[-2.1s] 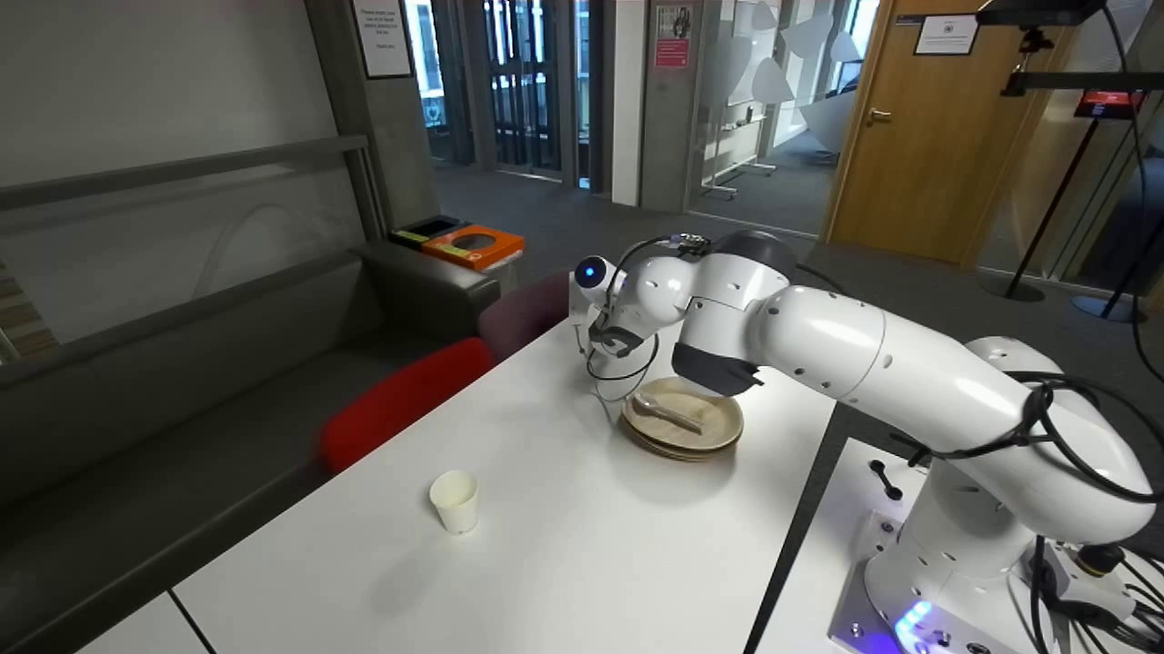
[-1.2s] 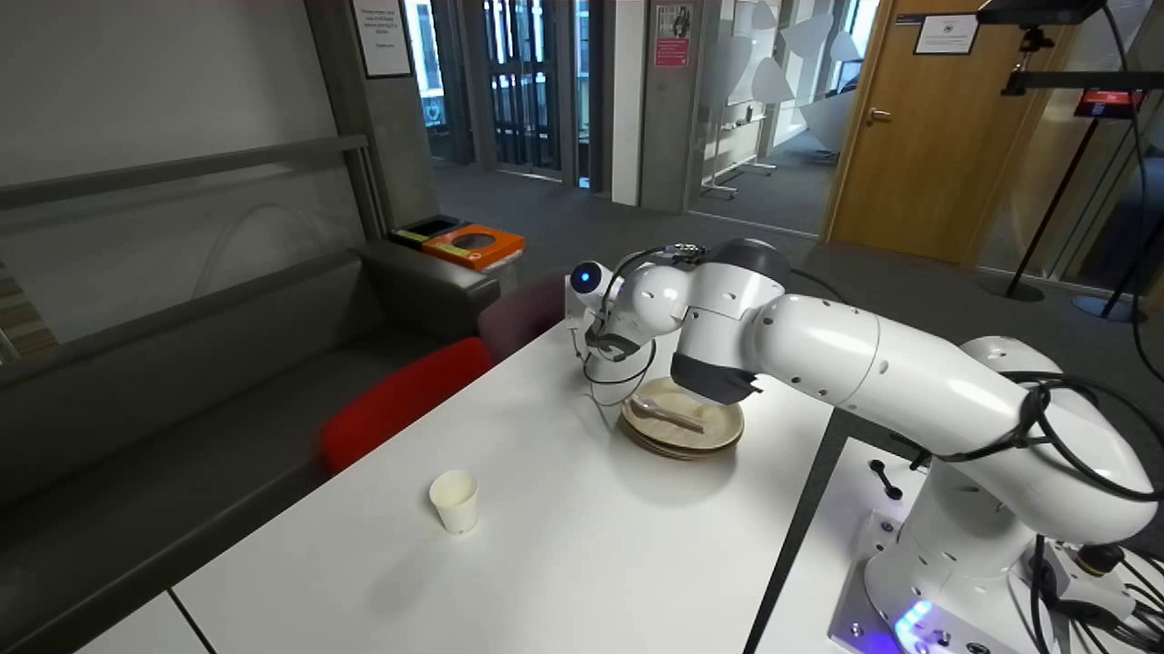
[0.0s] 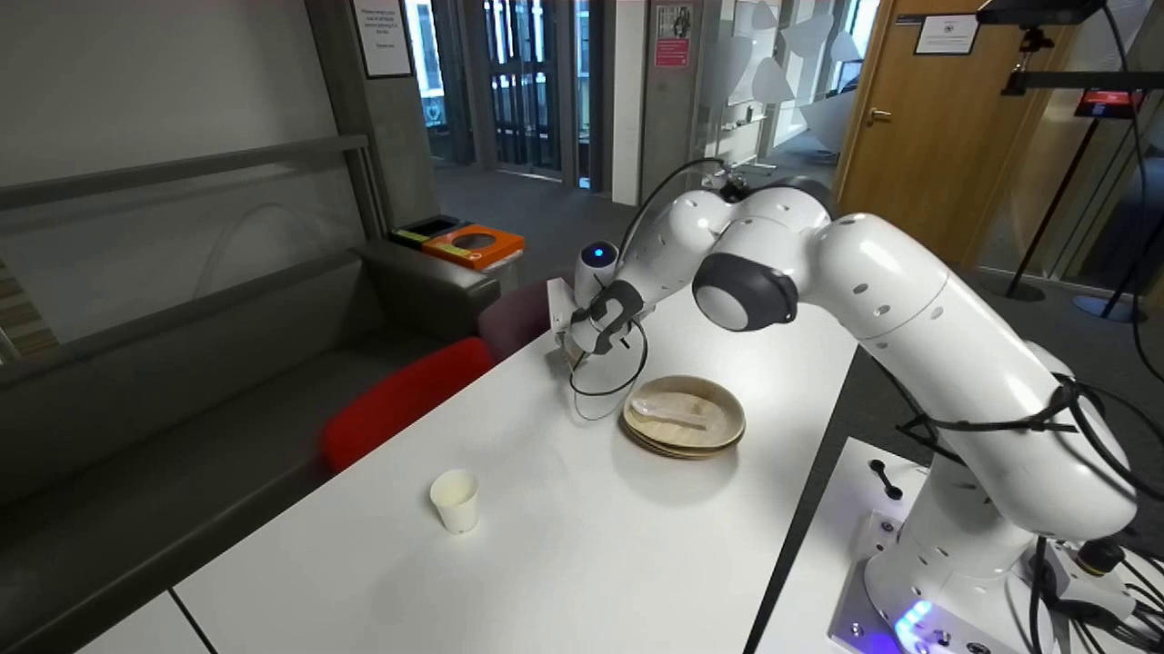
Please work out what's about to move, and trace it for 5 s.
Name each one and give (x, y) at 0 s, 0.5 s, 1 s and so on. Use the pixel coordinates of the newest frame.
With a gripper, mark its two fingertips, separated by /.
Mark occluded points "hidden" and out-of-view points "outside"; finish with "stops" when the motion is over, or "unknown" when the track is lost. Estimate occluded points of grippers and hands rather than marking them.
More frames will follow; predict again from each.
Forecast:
white paper cup: (569, 356) (566, 361) (594, 368) (624, 373) (649, 360) (670, 339) (660, 324) (649, 305) (644, 305) (642, 312) (649, 327)
white paper cup: (566, 356) (559, 363) (587, 371) (616, 378) (629, 374) (629, 363) (620, 351) (604, 339) (584, 332) stops
gripper: (590, 331)/(590, 331) (582, 344)/(582, 344) (595, 335)/(595, 335) (640, 353)/(640, 353) (663, 338)/(663, 338) (676, 314)/(676, 314) (664, 297)/(664, 297) (655, 283)/(655, 283) (655, 283)/(655, 283) (656, 294)/(656, 293) (669, 314)/(669, 314)

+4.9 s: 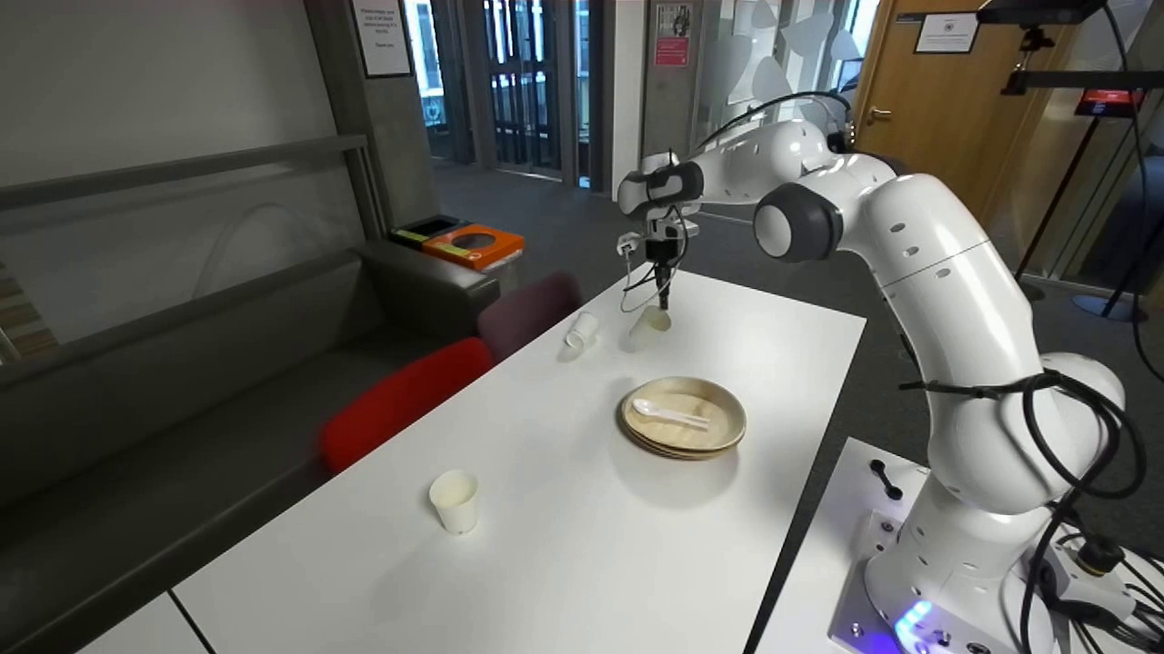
white paper cup: (651, 325) (643, 331) (633, 334) (633, 346) (638, 361) (632, 368) (613, 376) (604, 390) stops
white paper cup: (582, 331) (596, 335) (611, 342) (613, 345) (603, 339) (590, 335) (587, 334) (601, 338) (611, 342) (608, 341) (597, 338)
gripper: (666, 310)/(666, 310) (664, 317)/(664, 317) (653, 316)/(653, 316) (652, 329)/(652, 329) (652, 341)/(652, 341) (640, 343)/(640, 342) (622, 351)/(622, 351) (613, 365)/(613, 365) (608, 367)/(606, 363) (601, 322)/(591, 313) (610, 269)/(596, 253)

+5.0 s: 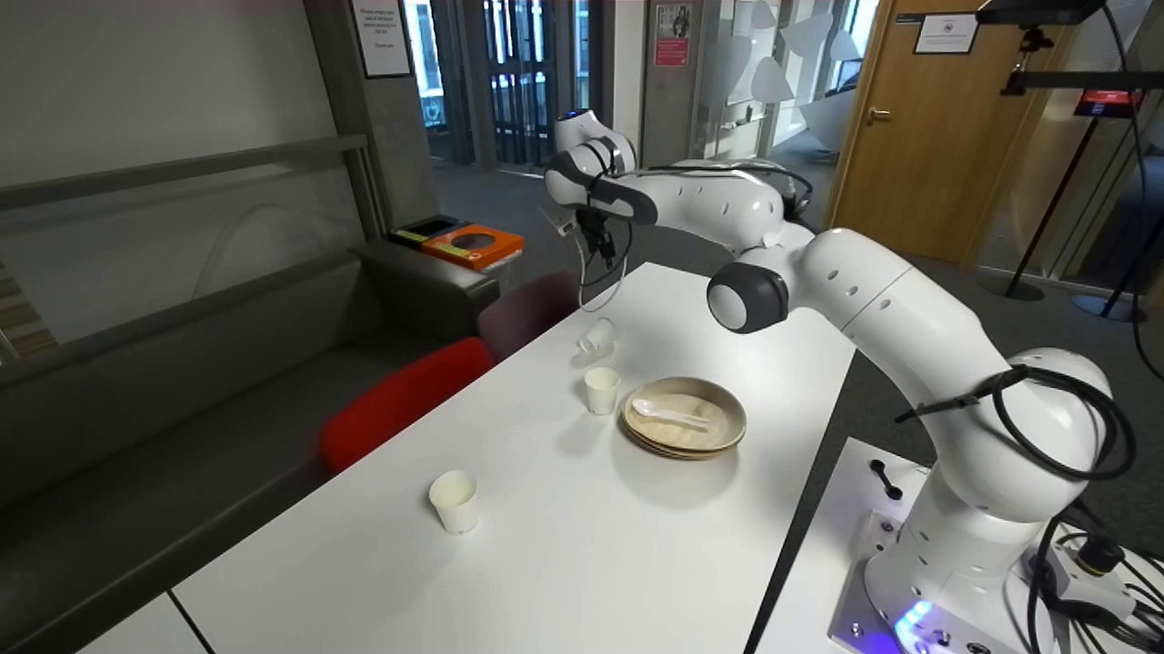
gripper: (610, 269)/(596, 253) (620, 266)/(597, 253) (629, 269)/(599, 261) (630, 278)/(600, 270) (647, 297)/(615, 292) (653, 296)/(620, 295) (653, 303)/(621, 306) (650, 305)/(617, 306) (646, 311)/(614, 313) (637, 329)/(608, 331) (635, 317)/(606, 317)

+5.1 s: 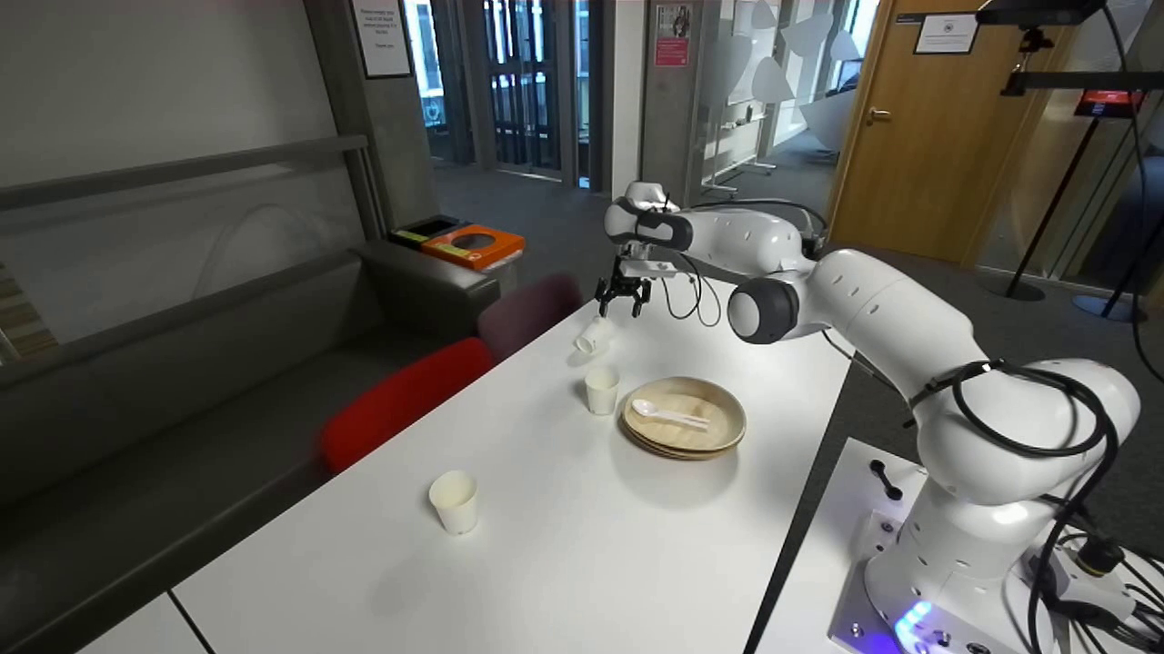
gripper: (635, 317)/(606, 317) (632, 315)/(603, 315) (628, 321)/(599, 319) (632, 326)/(603, 324) (626, 309)/(597, 305) (617, 317)/(588, 311) (612, 321)/(583, 314) (615, 327)/(587, 321) (622, 319)/(594, 312) (613, 328)/(598, 324) (605, 336)/(602, 335)

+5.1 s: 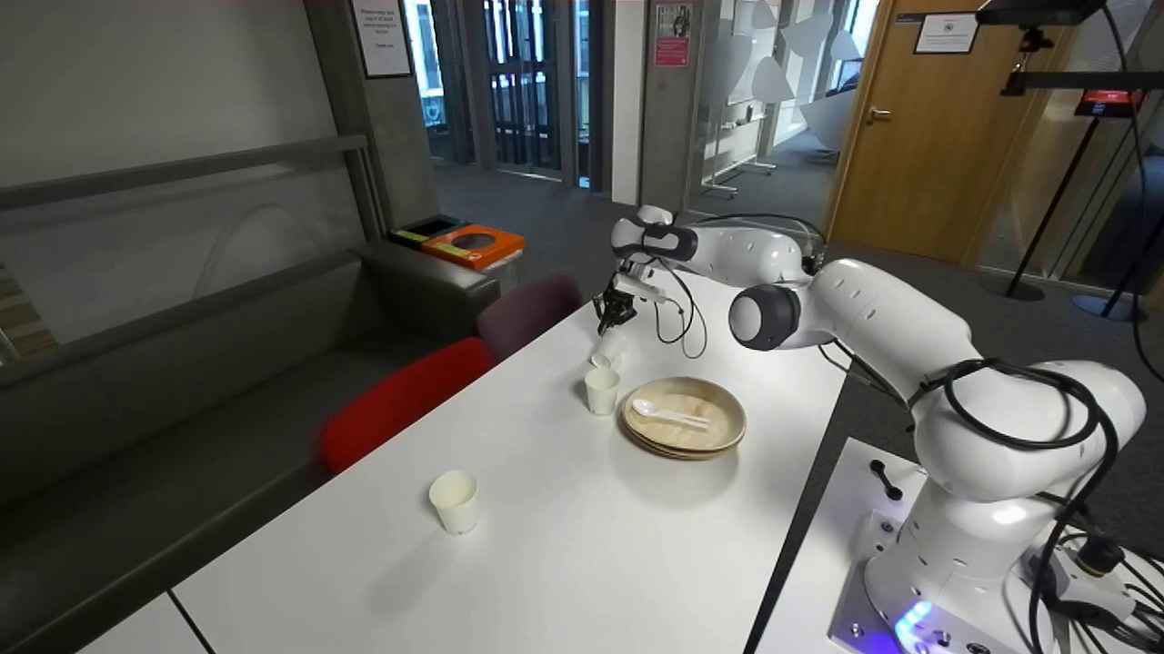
white paper cup: (607, 349) (602, 320) (605, 287) (599, 285) (587, 302) (584, 310) (582, 316) (583, 316) (587, 314) (595, 309) (617, 299)
gripper: (605, 337)/(602, 336) (599, 308)/(598, 307) (600, 264)/(599, 263) (597, 271)/(596, 271) (589, 291)/(589, 291) (586, 303)/(585, 304) (574, 302)/(573, 303) (568, 304)/(567, 304) (571, 308)/(570, 308) (583, 304)/(582, 304) (604, 289)/(603, 290)

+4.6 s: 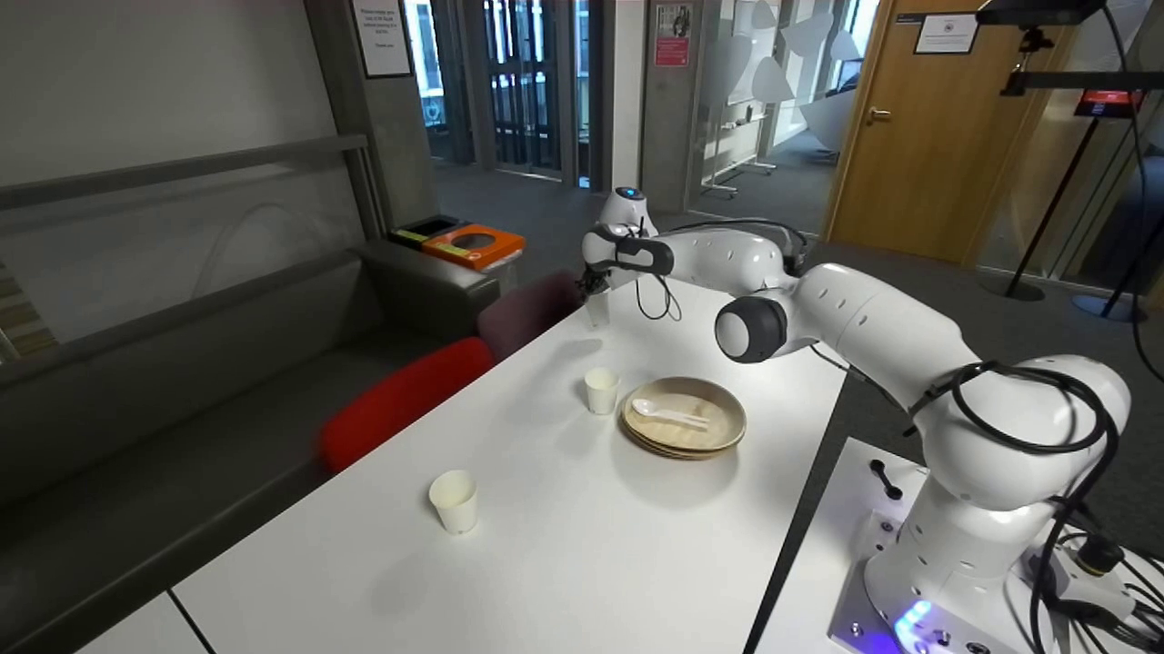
white paper cup: (597, 307) (622, 297) (604, 303) (583, 311) (600, 309) (611, 313) (606, 310) (603, 307) (624, 316) (626, 322) (630, 328)
gripper: (586, 300)/(585, 301) (610, 290)/(609, 291) (600, 285)/(599, 286) (575, 294)/(574, 294) (591, 298)/(589, 298) (603, 304)/(602, 304) (592, 291)/(591, 291) (598, 282)/(597, 282) (621, 287)/(619, 287) (620, 297)/(619, 297) (628, 304)/(627, 305)

